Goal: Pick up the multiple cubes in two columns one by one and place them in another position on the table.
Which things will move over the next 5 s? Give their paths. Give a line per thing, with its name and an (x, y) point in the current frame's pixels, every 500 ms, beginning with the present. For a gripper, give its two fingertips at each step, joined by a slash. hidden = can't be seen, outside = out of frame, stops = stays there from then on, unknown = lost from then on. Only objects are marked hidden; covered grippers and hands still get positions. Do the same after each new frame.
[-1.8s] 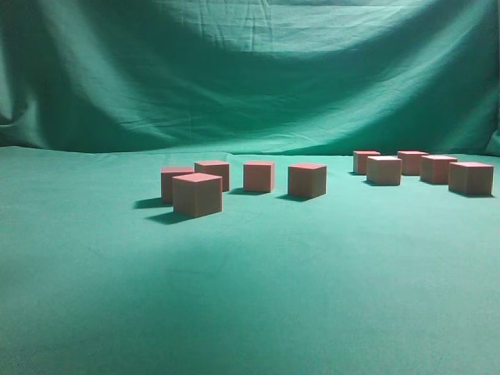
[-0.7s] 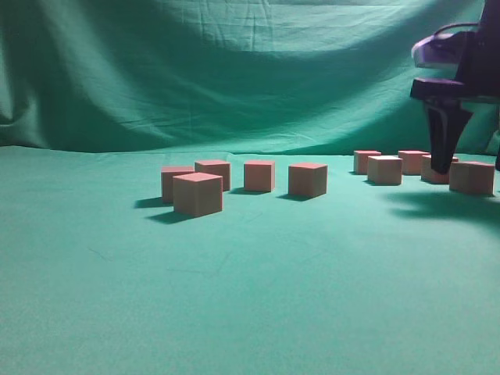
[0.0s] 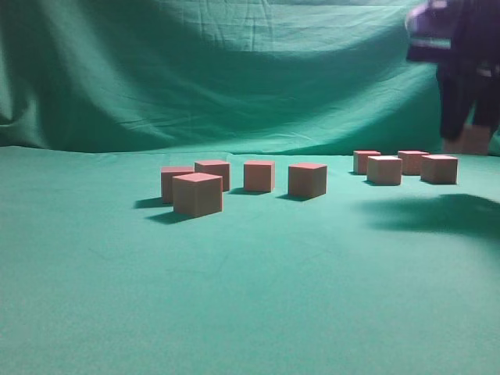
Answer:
pink cube: (466, 139) (386, 43) (272, 103) (248, 180) (242, 195) (243, 200) stops
black robot gripper: (449, 138)/(482, 136) (372, 41)/(401, 34) (261, 102)/(287, 94) (236, 183)/(261, 174) (229, 198)/(255, 188) (219, 202)/(258, 187) (224, 179)/(276, 162) (287, 89)/(337, 79) (337, 95)/(390, 93) (358, 144)/(412, 144) (360, 165)/(401, 162)

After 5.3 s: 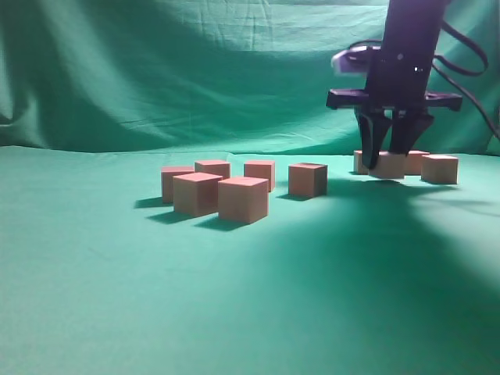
pink cube: (387, 165) (412, 53) (359, 99) (306, 144) (293, 191) (296, 205) (296, 208) stops
black robot gripper: (369, 168)/(397, 162) (390, 56)/(425, 49) (333, 101)/(376, 93) (276, 146)/(326, 138) (264, 193)/(313, 183) (268, 208)/(314, 197) (268, 180)/(323, 169) (267, 100)/(347, 91) (395, 59)/(469, 53) (419, 127)/(481, 129) (421, 167)/(459, 166)

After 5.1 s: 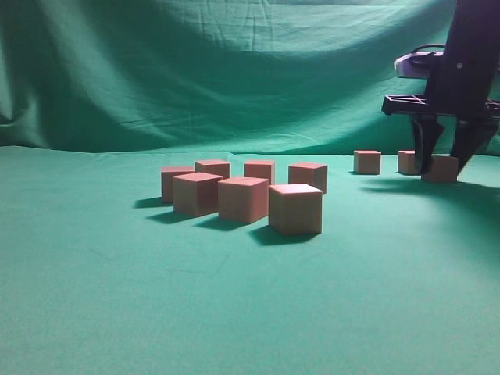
pink cube: (439, 170) (430, 95) (410, 53) (355, 113) (300, 172) (294, 213) (296, 229) (298, 233) stops
black robot gripper: (422, 173)/(455, 172) (410, 100)/(447, 93) (387, 59)/(427, 48) (328, 120)/(372, 107) (270, 182)/(317, 166) (265, 223)/(311, 204) (266, 243)/(315, 220) (265, 249)/(322, 224) (273, 147)/(347, 140) (328, 20)/(387, 3) (332, 78)/(388, 67)

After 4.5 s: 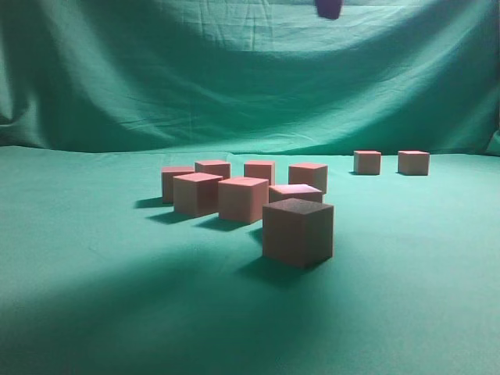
pink cube: (366, 162) (366, 162) (366, 162) (365, 162) (362, 162) hidden hidden hidden (225, 40) (205, 166) (204, 207)
black robot gripper: (328, 18)/(387, 0) (332, 76)/(388, 65) (336, 133)/(389, 130) (342, 157)/(381, 153) (346, 168)/(373, 162) outside outside outside (189, 50)/(241, 33) (164, 189)/(218, 163) (168, 234)/(217, 205)

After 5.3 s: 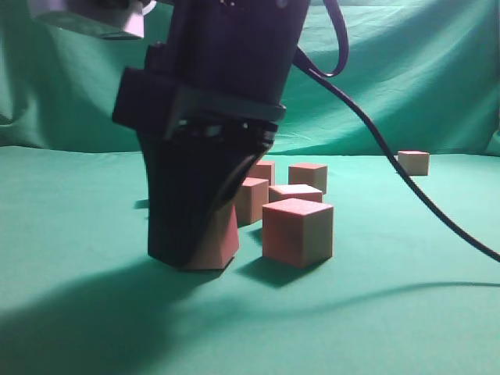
pink cube: (413, 162) (413, 162) (413, 162) (413, 162) (413, 162) (413, 162) (411, 145) hidden hidden hidden (149, 10)
black robot gripper: (170, 262)/(216, 232) (122, 182)/(195, 159) outside outside outside (386, 164)/(434, 163) (394, 144)/(422, 140) outside outside outside outside

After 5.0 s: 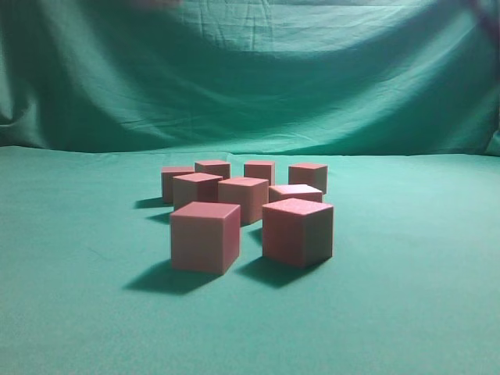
pink cube: (150, 0) (138, 120) (126, 220) (124, 224) stops
black robot gripper: outside outside (90, 218)/(147, 210) (68, 228)/(158, 221) (46, 147)/(138, 152) outside outside outside outside outside outside

